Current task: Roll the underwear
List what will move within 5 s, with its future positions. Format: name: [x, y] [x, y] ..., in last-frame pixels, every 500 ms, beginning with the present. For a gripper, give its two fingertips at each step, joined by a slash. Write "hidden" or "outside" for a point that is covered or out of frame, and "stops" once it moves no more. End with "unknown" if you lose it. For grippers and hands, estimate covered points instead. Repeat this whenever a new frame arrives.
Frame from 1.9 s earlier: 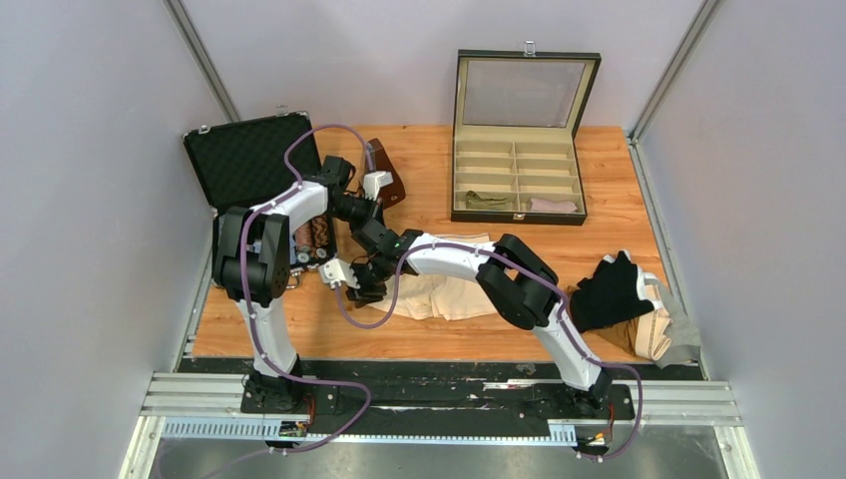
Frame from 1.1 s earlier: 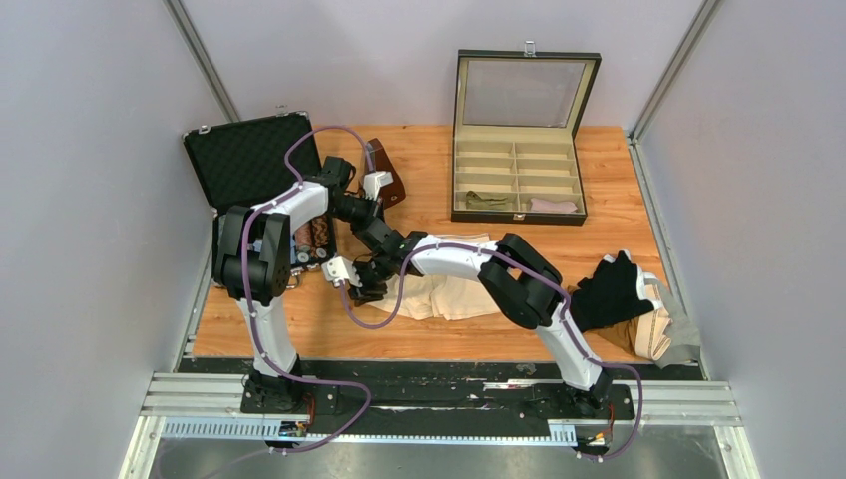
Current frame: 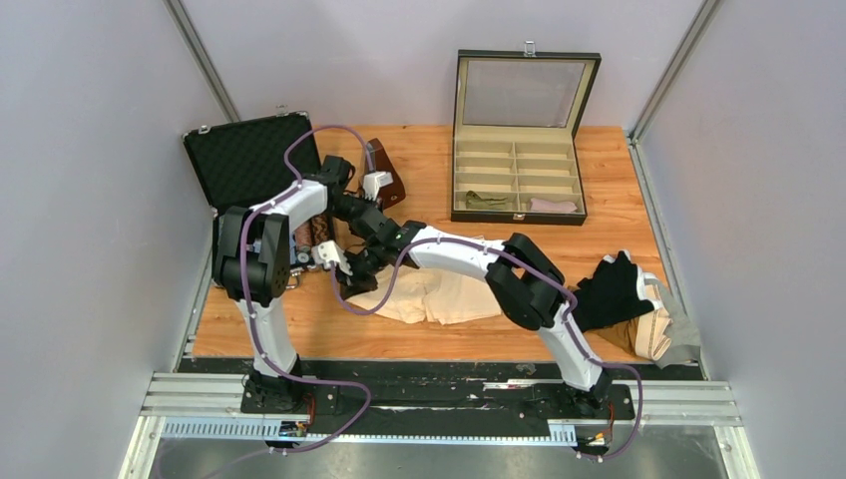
cream underwear: [432, 279] [417, 280] [412, 279] [428, 270] [430, 271] [433, 270] stops
robot's left gripper: [390, 243]/[390, 243] [365, 220]/[365, 220] [382, 218]/[382, 218] [420, 207]/[420, 207] [437, 216]/[437, 216] [454, 221]/[454, 221] [461, 223]/[461, 223] [446, 202]/[464, 213] [402, 262]/[414, 283] [444, 283]/[441, 311] [389, 243]/[383, 268]
robot's right gripper: [342, 298]/[342, 297] [328, 291]/[328, 290] [363, 276]/[363, 275] [424, 265]/[424, 265] [446, 283]/[446, 282] [456, 293]/[456, 292] [464, 299]/[464, 295] [484, 248]/[496, 237] [485, 240]/[501, 242] [480, 230]/[497, 237] [501, 242]/[518, 249]

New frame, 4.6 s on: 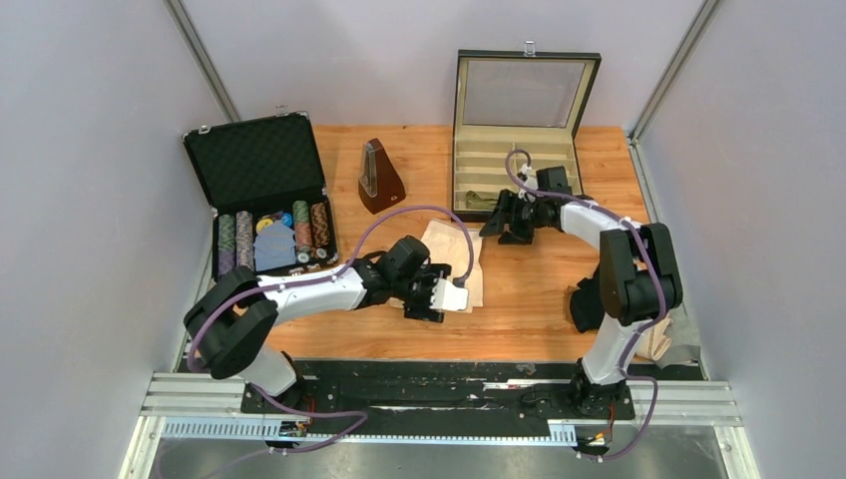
cream underwear: [442, 269] [437, 264] [432, 259] [430, 259] [428, 259] [428, 259] [428, 259] [426, 256] [422, 247] [423, 252] [425, 258]
robot's left gripper: [439, 282]/[435, 310] [386, 235]/[380, 260] [392, 234]/[394, 264] [431, 292]/[439, 315] [439, 301]/[443, 311] [444, 304]/[444, 304] [425, 290]/[425, 290] [399, 257]/[399, 257] [378, 212]/[378, 212] [384, 220]/[384, 220] [412, 260]/[412, 260]
robot's right gripper: [482, 232]/[498, 239] [503, 242]/[520, 247] [501, 232]/[507, 218] [492, 248]/[489, 228] [485, 247]/[481, 230] [479, 248]/[476, 239] [473, 247]/[473, 245] [456, 212]/[456, 211] [434, 179]/[434, 177] [433, 184]/[433, 182] [457, 216]/[457, 214]

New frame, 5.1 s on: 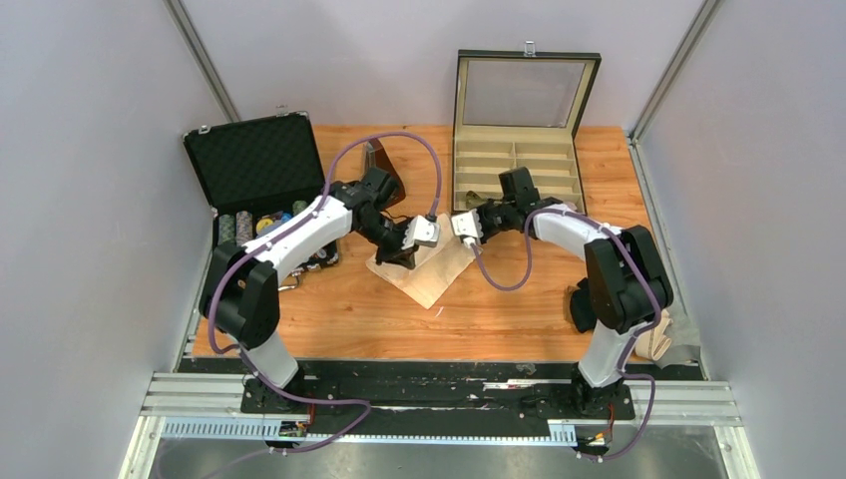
cream underwear: [426, 259] [426, 261] [428, 263] [424, 254] [423, 275] [435, 296] [442, 307] [450, 316] [453, 297] [457, 278] [458, 283]
robot's left gripper: [414, 268]/[414, 268] [426, 285]/[426, 285] [419, 281]/[419, 281] [381, 224]/[381, 224] [396, 283]/[396, 283] [387, 273]/[387, 273] [370, 270]/[370, 270] [375, 269]/[375, 269] [407, 243]/[407, 243] [422, 210]/[422, 210] [425, 214]/[425, 214]
robot's right gripper: [460, 224]/[460, 222] [472, 245]/[471, 244] [462, 211]/[461, 209] [444, 192]/[443, 190] [447, 254]/[447, 252] [460, 247]/[460, 244] [482, 251]/[482, 249] [489, 281]/[489, 278] [497, 252]/[497, 250] [496, 224]/[496, 223] [500, 225]/[500, 223]

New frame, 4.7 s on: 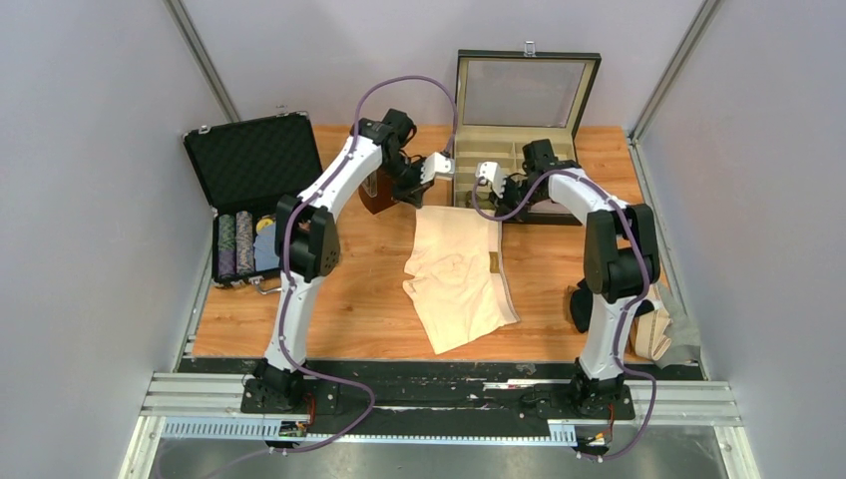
cream underwear: [457, 275] [459, 289] [460, 302] [465, 309] [469, 316] stops
robot's left gripper: [421, 206]/[421, 206] [428, 240]/[428, 240] [427, 275]/[427, 275] [427, 310]/[427, 310] [432, 326]/[432, 326] [433, 331]/[433, 331] [437, 337]/[431, 344] [429, 325]/[421, 345] [444, 333]/[434, 348] [441, 352]/[427, 369] [447, 356]/[443, 361]
robot's right gripper: [497, 218]/[497, 216] [507, 234]/[507, 232] [508, 284]/[508, 283] [511, 312]/[510, 311] [515, 333]/[514, 332] [517, 336]/[516, 334] [524, 351]/[519, 337] [525, 352]/[520, 336] [520, 349]/[515, 336] [513, 341]/[513, 339] [513, 341]/[512, 339]

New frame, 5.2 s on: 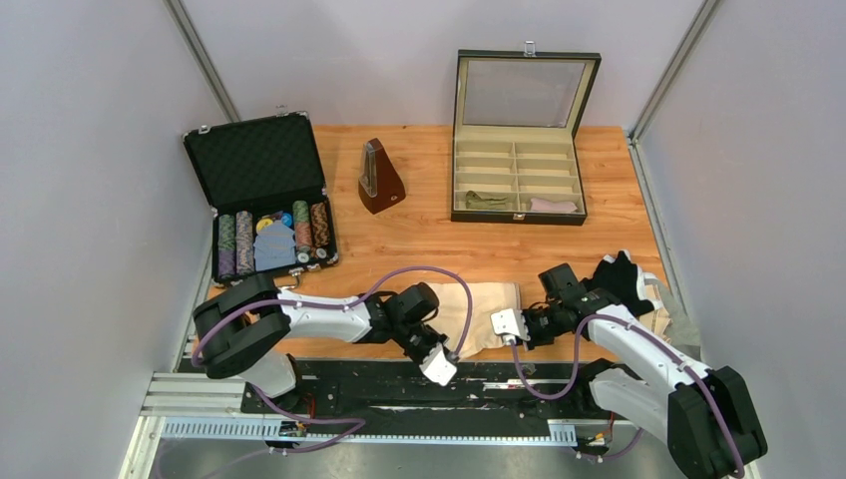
cream underwear: [472, 316] [475, 306] [472, 301] [471, 291] [464, 275] [458, 265] [458, 277] [459, 287] [456, 275] [453, 269] [451, 267]
robot's left gripper: [446, 359]/[446, 359] [439, 322]/[439, 322] [438, 303]/[438, 303] [443, 285]/[443, 285] [441, 259]/[441, 259] [438, 253]/[438, 253] [422, 293]/[422, 293] [431, 266]/[431, 266] [430, 263]/[430, 263] [420, 259]/[423, 263] [432, 218]/[437, 233]
robot's right gripper: [513, 340]/[512, 338] [515, 345]/[514, 343] [512, 337]/[512, 335] [514, 305]/[514, 303] [512, 278]/[513, 277] [505, 253]/[506, 253] [502, 304]/[502, 303] [506, 292]/[506, 292] [504, 270]/[505, 270] [502, 262]/[502, 262] [493, 255]/[494, 256]

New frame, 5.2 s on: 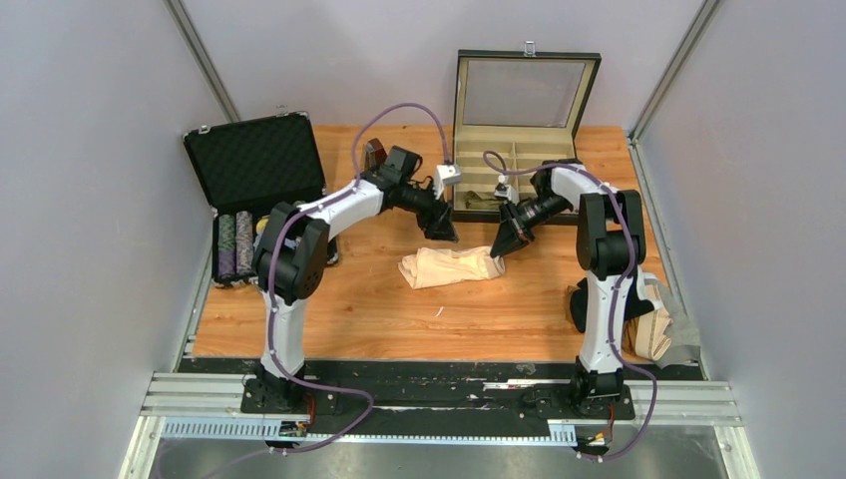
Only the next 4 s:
robot's left gripper: [453, 223]/[459, 240] [490, 232]/[490, 261] [494, 243]/[488, 268] [495, 245]/[490, 263] [489, 254]/[489, 254] [490, 261]/[490, 261] [490, 259]/[490, 259] [485, 255]/[485, 255] [488, 249]/[488, 254]
robot's right gripper: [493, 255]/[493, 256] [492, 256]/[493, 257] [492, 257]/[492, 258] [490, 252]/[491, 252] [490, 251]/[492, 253] [493, 239]/[501, 243] [498, 260]/[502, 261] [499, 267]/[501, 267] [508, 258]/[520, 259]

